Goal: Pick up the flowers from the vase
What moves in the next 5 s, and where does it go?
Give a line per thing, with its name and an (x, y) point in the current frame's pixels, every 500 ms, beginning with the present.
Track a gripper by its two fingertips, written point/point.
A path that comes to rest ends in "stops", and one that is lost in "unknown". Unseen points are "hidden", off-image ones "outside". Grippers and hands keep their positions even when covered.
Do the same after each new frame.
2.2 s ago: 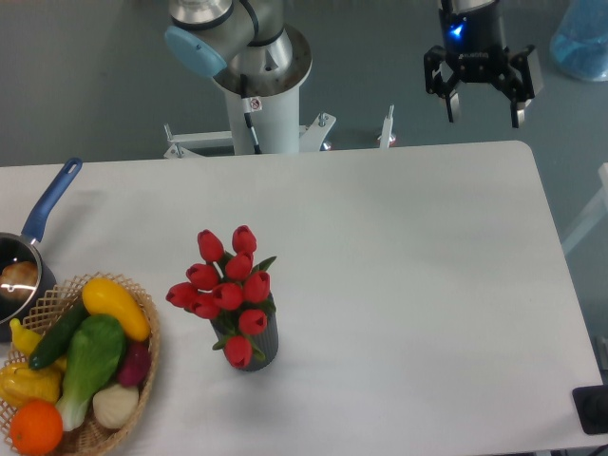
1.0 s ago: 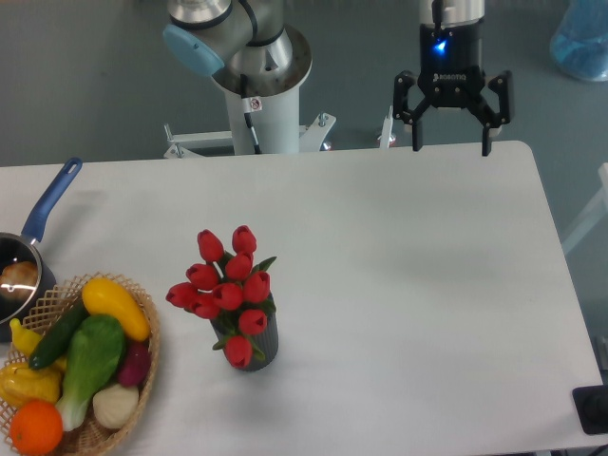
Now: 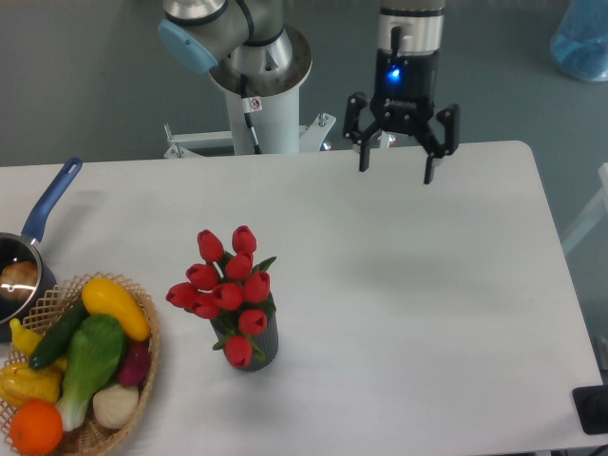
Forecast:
gripper: (424, 181)/(365, 169) (381, 210)/(326, 191) (357, 227)/(304, 203) (349, 236)/(298, 210) (324, 255)/(275, 224) (313, 266)/(265, 232) (293, 280)/(248, 243) (287, 290)/(242, 252) (287, 301)/(243, 262) (278, 311)/(235, 271) (267, 314)/(225, 273)

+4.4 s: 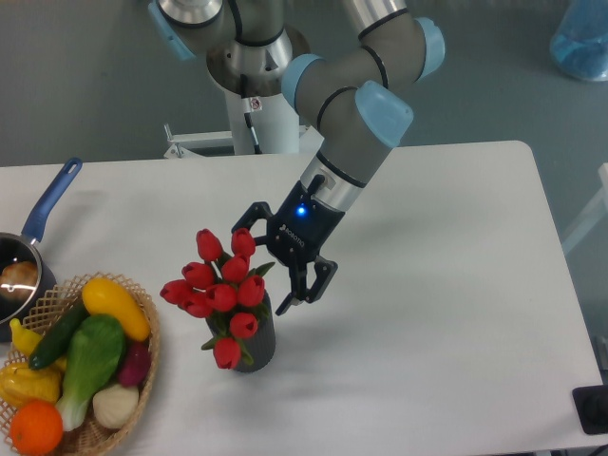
red tulip bouquet: (223, 296) (223, 297) (222, 297) (222, 298) (222, 298) (223, 299) (223, 301) (222, 302) (221, 302) (221, 295) (224, 279)
gripper: (279, 310)/(236, 270) (268, 314)/(226, 273) (259, 315)/(216, 272) (259, 321)/(218, 277) (261, 323)/(219, 280) (257, 323)/(219, 283) (252, 320)/(222, 290) (242, 314)/(225, 297) (239, 311)/(227, 299) (239, 307)/(227, 294) (241, 291)/(228, 278)

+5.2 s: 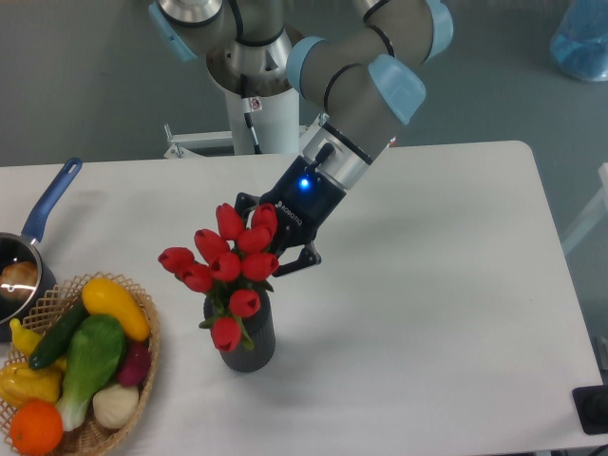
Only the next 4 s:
red tulip bouquet: (226, 273) (228, 258) (231, 238) (242, 216) (255, 200) (269, 184) (300, 173) (344, 169) (369, 167)
gripper: (243, 287)/(229, 275) (243, 272)/(228, 259) (241, 260)/(226, 247) (250, 241)/(234, 228) (262, 227)/(245, 213) (270, 212)/(253, 199) (295, 200)/(278, 186) (346, 196)/(327, 183) (371, 192)/(351, 180)

